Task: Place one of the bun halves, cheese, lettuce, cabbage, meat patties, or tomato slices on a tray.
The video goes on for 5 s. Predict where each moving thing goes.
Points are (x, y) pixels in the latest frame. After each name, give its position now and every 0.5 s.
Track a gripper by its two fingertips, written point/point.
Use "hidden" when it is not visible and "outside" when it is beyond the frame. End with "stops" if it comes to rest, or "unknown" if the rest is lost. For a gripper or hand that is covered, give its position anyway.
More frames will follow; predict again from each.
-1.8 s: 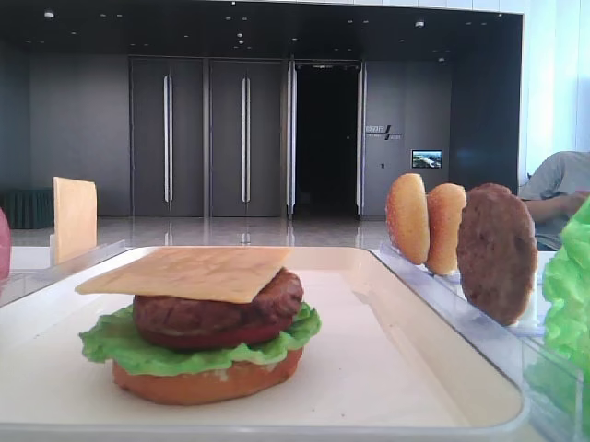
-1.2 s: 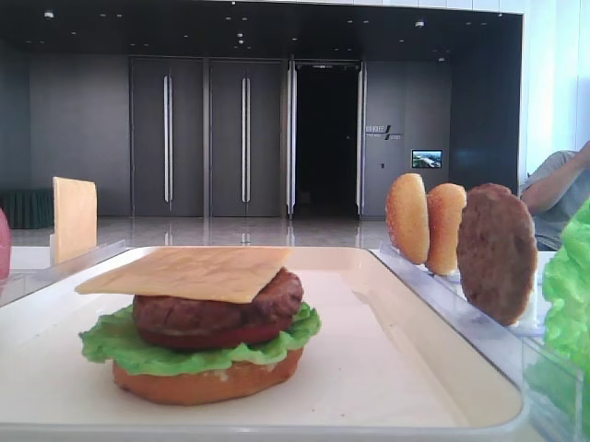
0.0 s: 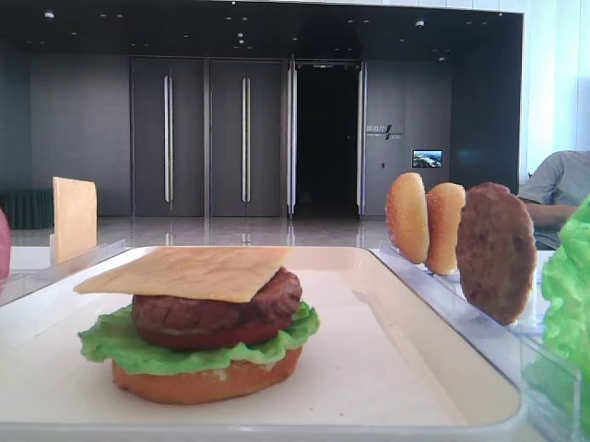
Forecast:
black robot gripper: outside outside (534, 34)/(584, 43) (528, 42)/(577, 50) (392, 40)/(449, 51) (380, 60)/(447, 71) (376, 105)/(438, 115) (372, 151)/(428, 160) (372, 162)/(428, 172) (372, 172)/(428, 182) (372, 182)/(429, 192)

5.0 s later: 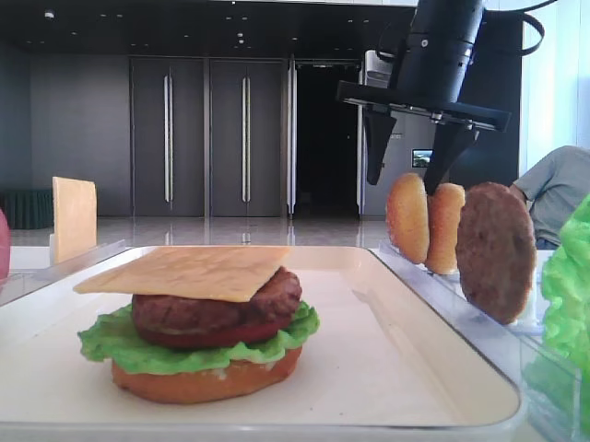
sesame top bun half: (407, 218) (406, 218) (407, 219) (407, 219) (405, 183) (405, 149) (406, 114) (409, 81) (433, 71) (404, 71) (224, 32)
black robot gripper: (372, 183)/(429, 192) (369, 196)/(426, 205) (386, 210)/(427, 213) (389, 211)/(427, 213) (383, 171)/(422, 170) (384, 134)/(425, 133) (385, 96)/(427, 96) (384, 58)/(432, 58) (385, 30)/(461, 29) (395, 23)/(493, 18) outside

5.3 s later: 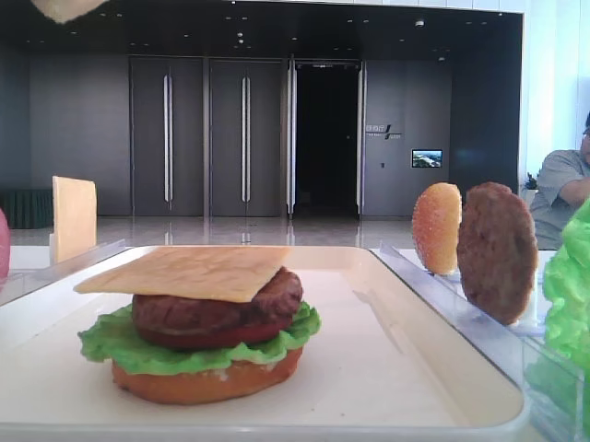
sesame top bun half: (106, 0) (112, 0) (122, 98) (141, 150) (164, 175) (159, 172) (153, 176) (177, 196) (189, 216) (188, 216) (190, 221)
black robot gripper: outside (115, 0)/(147, 0) (118, 18)/(148, 110) (135, 85)/(166, 162) (154, 117)/(186, 187) (151, 113)/(182, 184) (149, 115)/(177, 188) (175, 138)/(201, 207) (186, 160)/(212, 227) (185, 157)/(213, 229) (183, 154)/(216, 237)

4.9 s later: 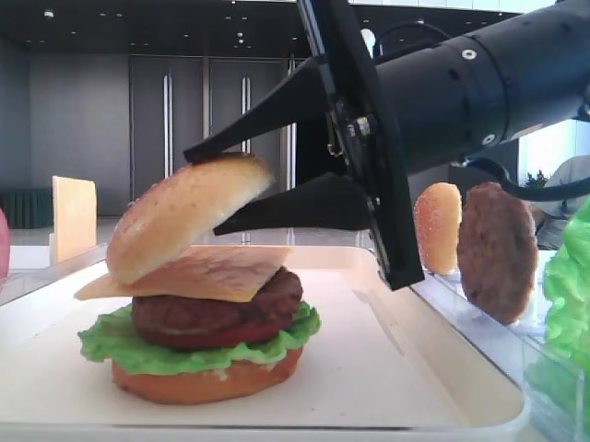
sesame top bun half: (187, 216) (199, 235) (204, 236) (205, 240) (207, 245) (209, 252) stops
black robot gripper: (184, 156)/(214, 231) (180, 148)/(224, 258) (187, 136)/(245, 251) (211, 144)/(266, 251) (231, 149)/(286, 245) (238, 141)/(296, 226) (298, 55)/(358, 137) outside outside outside outside

